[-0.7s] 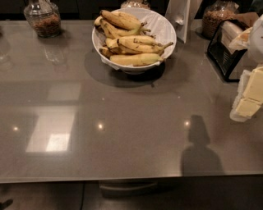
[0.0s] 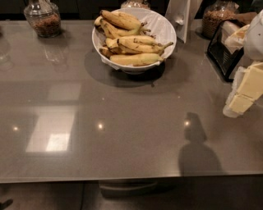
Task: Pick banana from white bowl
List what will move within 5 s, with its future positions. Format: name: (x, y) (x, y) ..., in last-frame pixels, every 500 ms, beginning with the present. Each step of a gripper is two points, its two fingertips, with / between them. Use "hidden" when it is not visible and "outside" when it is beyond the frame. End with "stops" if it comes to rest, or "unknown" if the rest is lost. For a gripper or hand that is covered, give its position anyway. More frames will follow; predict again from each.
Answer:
robot gripper: (230, 114)/(226, 43) (202, 95)/(204, 30) (173, 79)/(180, 21) (153, 69)/(162, 17) (151, 69)/(159, 15) (139, 61)/(145, 22) (128, 53)/(130, 29) (120, 48)/(121, 34) (120, 51)/(122, 32) (123, 52)/(124, 35) (127, 54)/(127, 39)

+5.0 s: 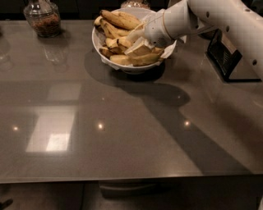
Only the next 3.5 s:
yellow banana: (141, 47) (140, 48) (138, 48) (136, 45) (133, 42) (131, 41) (131, 43) (132, 48)
robot gripper: (127, 54)/(127, 39) (127, 53)/(128, 39) (127, 51)/(129, 38) (126, 46)/(128, 33) (125, 39)/(128, 25) (126, 37)/(131, 22) (130, 41)/(136, 24) (131, 43)/(140, 25)

